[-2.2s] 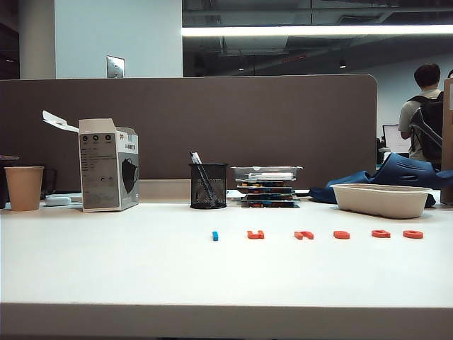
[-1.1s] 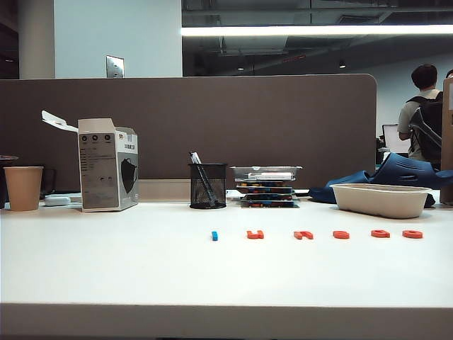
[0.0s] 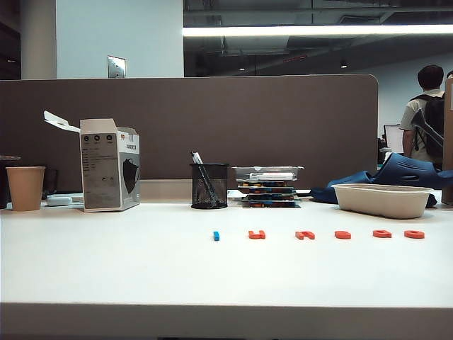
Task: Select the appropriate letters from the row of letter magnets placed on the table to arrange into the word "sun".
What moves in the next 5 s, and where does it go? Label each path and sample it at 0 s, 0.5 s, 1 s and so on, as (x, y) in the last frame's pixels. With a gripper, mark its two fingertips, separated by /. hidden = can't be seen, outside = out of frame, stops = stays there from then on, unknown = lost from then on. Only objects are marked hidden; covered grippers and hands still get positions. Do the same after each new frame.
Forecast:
robot's right gripper: outside outside outside outside outside (370, 55)/(373, 56) (334, 178)/(352, 183) (334, 202)/(362, 207) (323, 212)/(354, 217) (325, 224)/(357, 228) (327, 230)/(360, 233)

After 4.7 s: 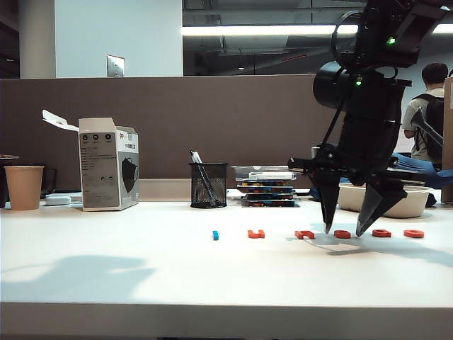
red letter s magnet: (343, 234) (342, 234) (342, 234) (344, 234) (344, 234) (344, 234) (345, 209) (319, 205) (302, 233) (299, 256) (294, 258)
robot's right gripper: (326, 229)/(358, 232) (325, 228)/(357, 231) (322, 231)/(354, 234) (326, 234)/(355, 236) (337, 235)/(349, 236) (335, 234)/(347, 235) (333, 204)/(345, 205) (329, 193)/(342, 192) (291, 229)/(305, 229) (290, 252)/(305, 253) (286, 257)/(301, 258)

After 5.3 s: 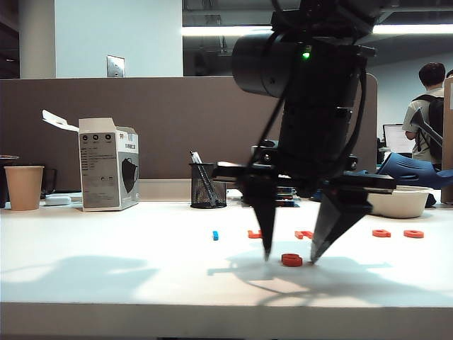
red letter u magnet: (256, 234) (256, 234) (256, 234) (256, 234) (256, 234) (256, 234) (257, 234) (259, 224) (271, 192) (295, 158) (330, 184)
robot's right gripper: (273, 256)/(312, 258) (238, 180)/(284, 181) (221, 214)/(262, 216) (234, 220)/(275, 220) (240, 233)/(273, 233) (246, 233)/(265, 233) (248, 232)/(264, 232) (253, 230)/(269, 229) (254, 190)/(270, 191) (283, 156)/(300, 155) (323, 173)/(343, 173)

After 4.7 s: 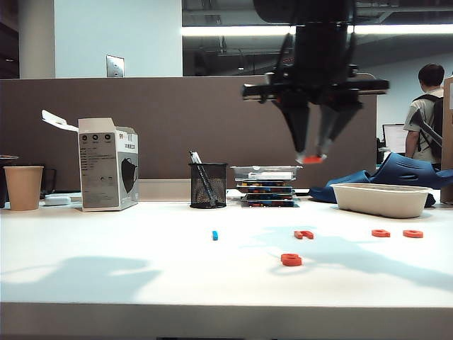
red letter u magnet: (312, 159) (345, 204) (361, 252) (352, 259) (348, 259) stops
robot's right gripper: (299, 158)/(316, 157) (331, 197)/(352, 197) (347, 246)/(370, 246) (339, 253)/(361, 255) (333, 254)/(362, 257) (311, 225)/(351, 229) (286, 187)/(322, 190) (292, 195)/(325, 198) (288, 225)/(321, 227) (285, 232)/(317, 234) (292, 233)/(314, 234)

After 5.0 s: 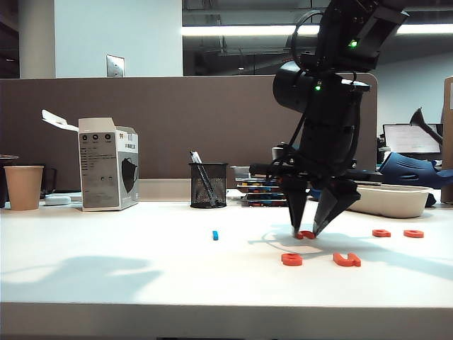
red letter n magnet: (305, 234) (305, 234) (304, 234) (301, 213) (313, 181) (364, 176) (398, 217) (416, 258) (405, 258) stops
robot's right gripper: (292, 233)/(314, 234) (295, 234)/(311, 234) (293, 232)/(309, 233) (293, 216)/(309, 217) (297, 181)/(313, 182) (344, 162)/(363, 162) (387, 222)/(409, 223) (404, 256)/(427, 256) (394, 248)/(417, 250) (370, 219)/(404, 222) (401, 121)/(404, 120)

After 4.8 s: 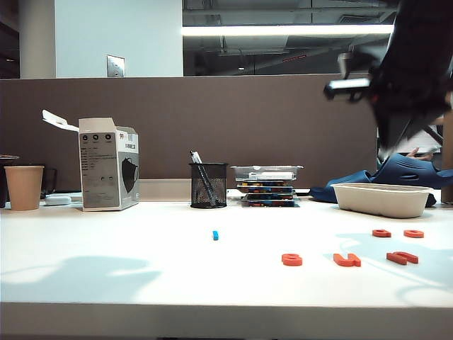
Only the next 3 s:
robot's right gripper: (382, 156)/(387, 155) outside outside outside outside outside outside

